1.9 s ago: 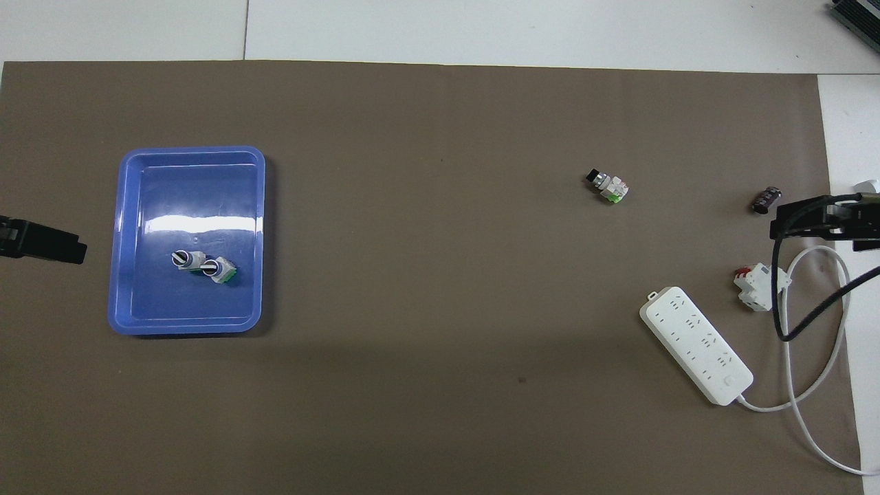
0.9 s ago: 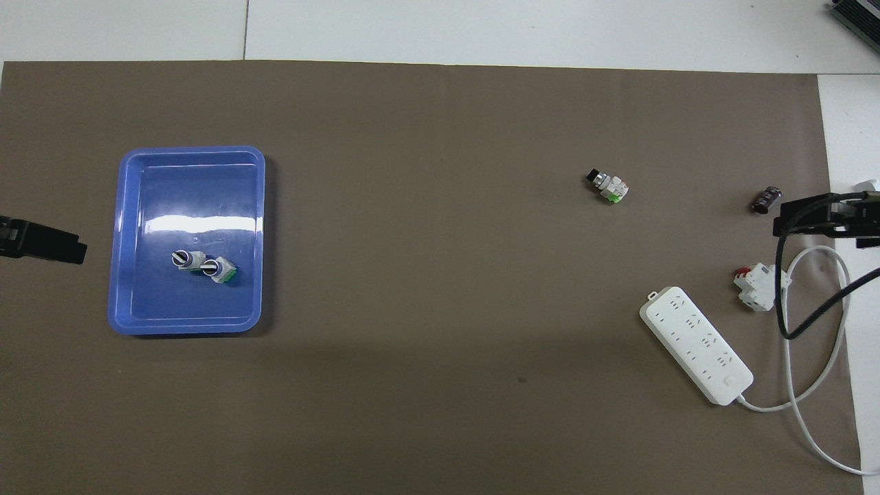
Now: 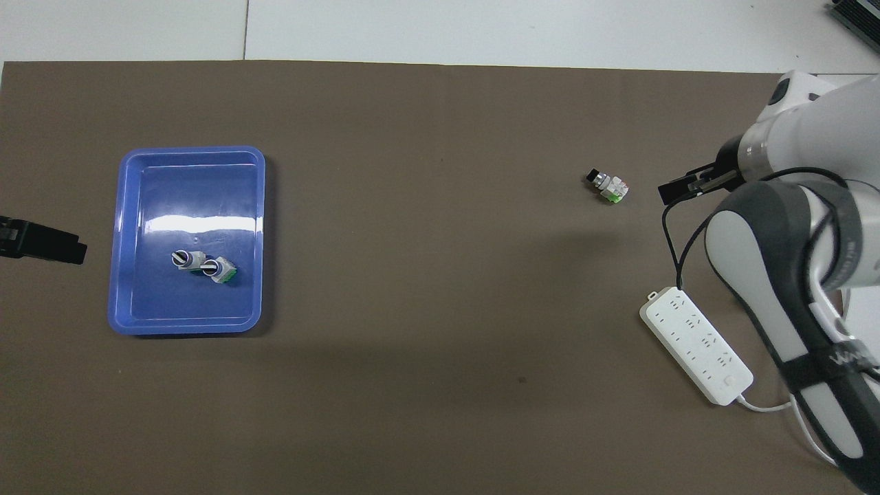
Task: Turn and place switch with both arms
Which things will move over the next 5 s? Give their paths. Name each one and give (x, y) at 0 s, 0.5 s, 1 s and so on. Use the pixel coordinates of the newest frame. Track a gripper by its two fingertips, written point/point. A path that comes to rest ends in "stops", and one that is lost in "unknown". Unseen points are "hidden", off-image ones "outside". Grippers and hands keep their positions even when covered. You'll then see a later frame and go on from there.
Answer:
small rotary switch with black knob: (608, 186) (608, 186) (608, 186) (586, 191) (531, 209) (475, 232) (424, 250) (399, 256) (391, 256) (384, 257) (380, 257)
robot's left gripper: (74, 253)/outside (74, 253)/outside (74, 253)/outside (74, 253)/outside (74, 253)/outside (74, 253)/outside (75, 254)/outside (125, 255)/(53, 242) (207, 227)/(160, 214) (264, 224)/(236, 213) (312, 234)/(296, 228)
robot's right gripper: (719, 168)/(665, 190) (646, 167)/(610, 199) (627, 177)/(602, 207) (612, 186)/(603, 199) (545, 199)/(543, 216) (479, 228)/(478, 248) (436, 242)/(435, 262) (407, 253)/(406, 274) (401, 250)/(400, 271) (395, 252)/(393, 273) (393, 251)/(391, 272)

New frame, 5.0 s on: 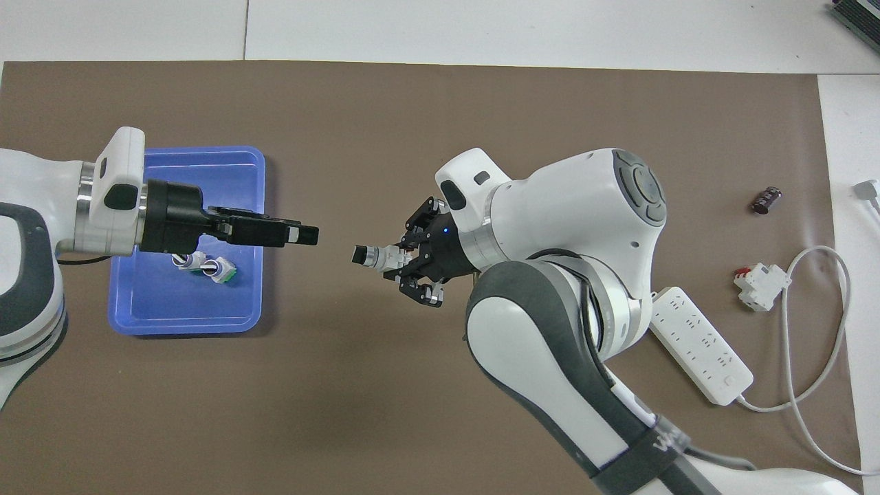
robot's left gripper: (314, 234)/(298, 228) (335, 246)/(323, 241) (348, 248)/(337, 244) (352, 250)/(343, 247) (353, 250)/(348, 248) (357, 253)/(349, 250) (357, 253)/(352, 251) (356, 250)/(352, 250) stops

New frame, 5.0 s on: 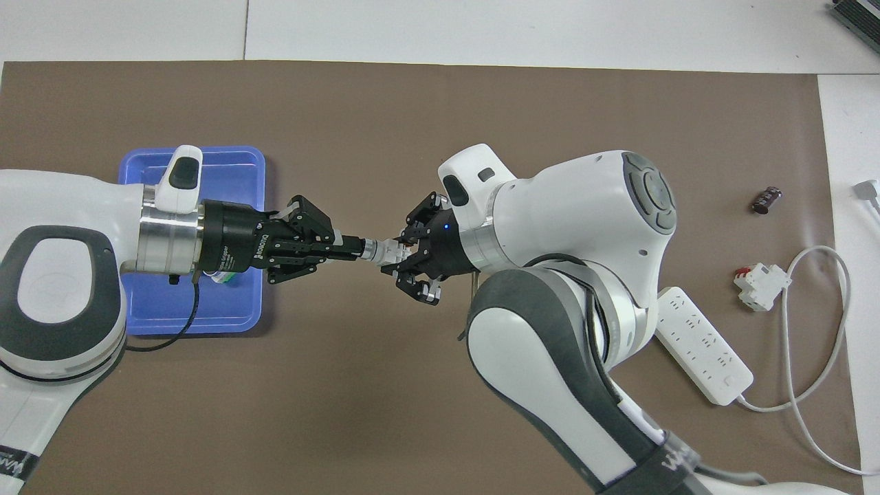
robot's right gripper: (391, 246)/(388, 267) (392, 245)/(388, 266) (391, 245)/(387, 267) (391, 242)/(387, 264) (389, 242)/(385, 265) (388, 243)/(384, 266) (388, 243)/(384, 266) (388, 243)/(384, 265) (389, 243)/(385, 265) (393, 241)/(387, 272) (447, 211)/(433, 276)

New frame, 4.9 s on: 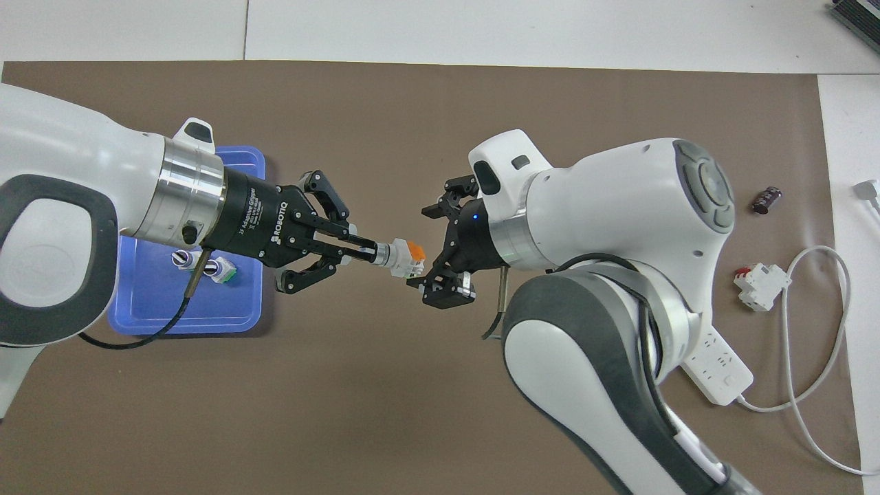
small rotary switch with black knob: (396, 256) (385, 258) (333, 248) (283, 237) (246, 235) (216, 230) (206, 211) (212, 214) (214, 223) stops
robot's left gripper: (368, 246)/(366, 254) (359, 247)/(357, 256) (324, 238)/(320, 246) (261, 226)/(256, 232) (229, 224)/(223, 228) (194, 232)/(188, 234) (188, 197)/(182, 197) (201, 216)/(195, 215) (209, 201)/(170, 193) (178, 223)/(121, 208) (111, 226)/(37, 203)
robot's right gripper: (426, 215)/(413, 279) (534, 191)/(516, 255) (641, 164)/(612, 220) (703, 154)/(641, 180) (805, 181)/(730, 188) (861, 206)/(783, 200) (876, 229)/(798, 217) (874, 247)/(795, 237) (878, 254)/(798, 241) (874, 240)/(796, 227) (867, 240)/(790, 227)

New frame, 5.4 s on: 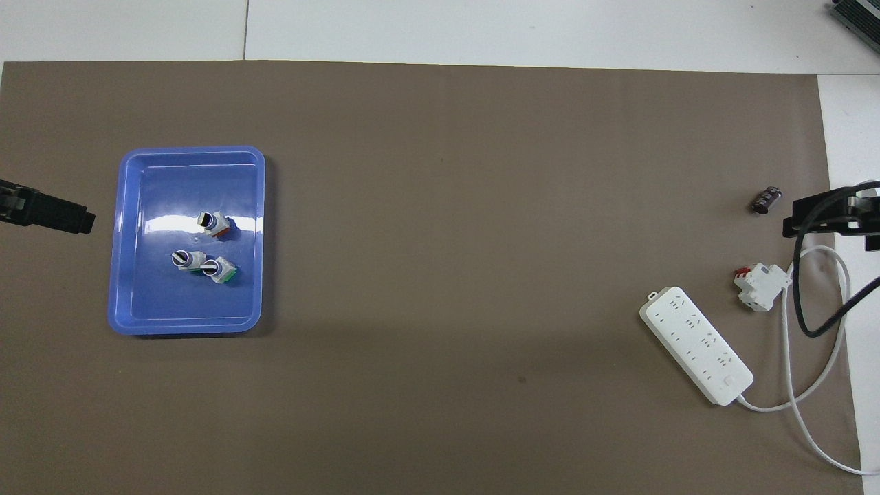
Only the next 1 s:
robot's left gripper: (83, 222)/(3, 204) (87, 242)/(5, 237) (84, 243)/(2, 239)

